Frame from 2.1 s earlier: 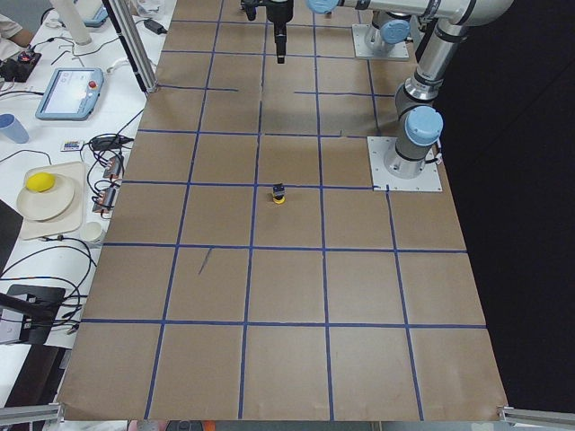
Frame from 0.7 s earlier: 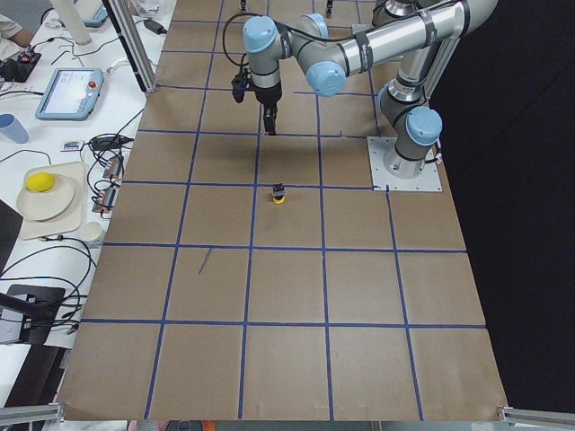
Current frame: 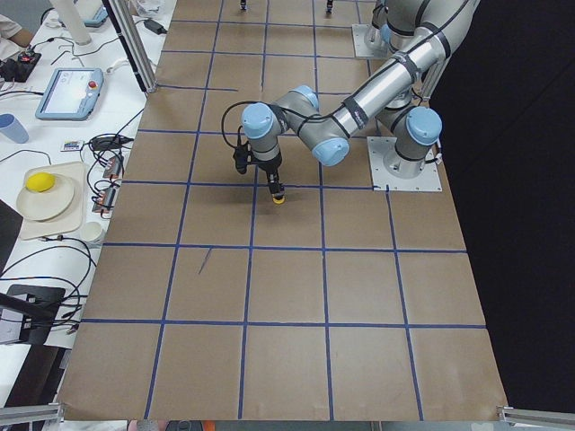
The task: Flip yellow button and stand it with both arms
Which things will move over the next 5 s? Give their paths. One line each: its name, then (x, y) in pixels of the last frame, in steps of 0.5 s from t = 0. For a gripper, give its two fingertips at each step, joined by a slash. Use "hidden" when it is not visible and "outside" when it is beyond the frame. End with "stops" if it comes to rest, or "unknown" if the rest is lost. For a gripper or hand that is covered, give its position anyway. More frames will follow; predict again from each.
yellow push button with black body: (279, 193) (279, 193) (279, 193) (277, 175) (274, 137) (271, 110) hidden hidden hidden hidden hidden
robot's left gripper: (278, 192)/(275, 169) (282, 200)/(278, 179) (283, 200)/(279, 182) (280, 196)/(279, 188) (269, 158)/(269, 151) (273, 91)/(273, 82) (282, 24)/(280, 14) outside outside outside outside

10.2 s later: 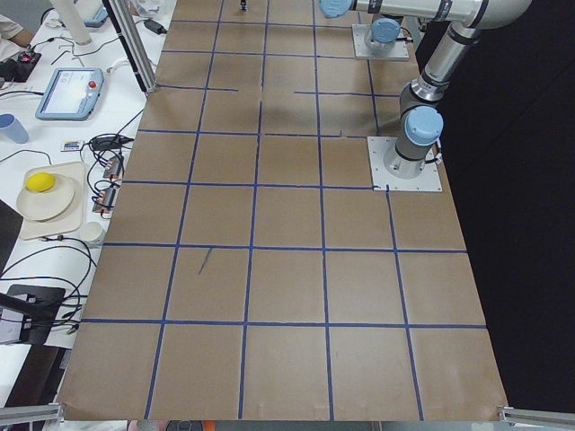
robot's left gripper: outside (276, 36)/(268, 13) (261, 57)/(261, 39) (259, 58)/(263, 43) stops

